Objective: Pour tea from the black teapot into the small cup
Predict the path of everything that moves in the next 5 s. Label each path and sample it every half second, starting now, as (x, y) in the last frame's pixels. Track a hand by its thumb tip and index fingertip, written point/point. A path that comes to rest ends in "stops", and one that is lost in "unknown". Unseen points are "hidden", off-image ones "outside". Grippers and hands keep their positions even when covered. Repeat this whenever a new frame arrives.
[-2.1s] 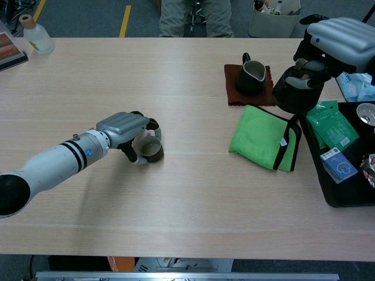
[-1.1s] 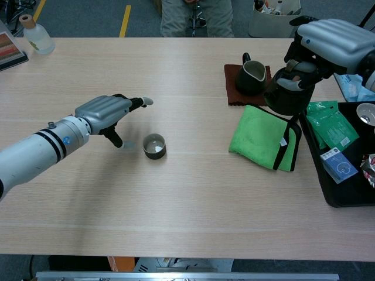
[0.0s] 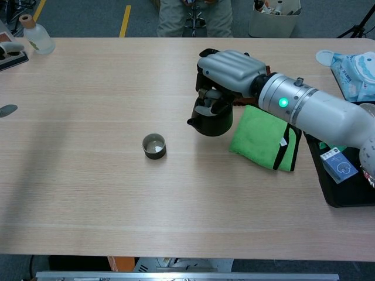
black teapot: (212, 109) (186, 115) (176, 109) (171, 108) (169, 109) (167, 106) (167, 105) (168, 105) (169, 108) (173, 110) (180, 106)
left robot hand: (16, 107)/(23, 47) (4, 109)/(9, 46) outside outside outside outside outside outside (2, 112)/(3, 45) (3, 113)/(5, 47) (6, 115)/(9, 49)
right robot hand: (196, 109)/(202, 95) (168, 118)/(171, 105) (157, 115)/(160, 103) (153, 116)/(154, 105) (152, 120)/(152, 110) (152, 119)/(151, 108) (153, 118)/(152, 108) (155, 119)/(153, 108) (155, 121)/(154, 111) (156, 121)/(157, 109) (164, 111)/(166, 98)

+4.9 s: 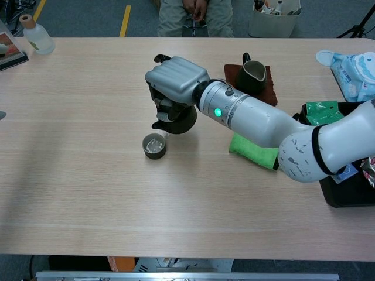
black teapot: (175, 108) (198, 100) (241, 103) (272, 113) (271, 124) (271, 127) stops
left robot hand: (5, 114)/(8, 48) (9, 116)/(14, 52) (18, 119)/(23, 55) (20, 123)/(26, 60) (21, 125)/(26, 64) (22, 126)/(27, 67) (23, 127)/(29, 67) (22, 125)/(29, 65) (21, 124)/(27, 64) (21, 122)/(26, 61) (16, 117)/(23, 55)
right robot hand: (158, 116)/(159, 104) (183, 100)/(188, 86) (229, 101)/(236, 87) (260, 112)/(268, 99) (262, 126)/(269, 113) (264, 130)/(268, 117) (265, 130)/(268, 116) (266, 135)/(265, 114) (265, 133)/(261, 107) (270, 130)/(251, 95) (296, 103)/(278, 48)

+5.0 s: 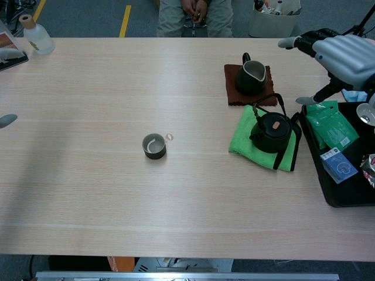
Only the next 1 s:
robot's left hand: (17, 87) outside outside
robot's right hand: (299, 73) outside outside

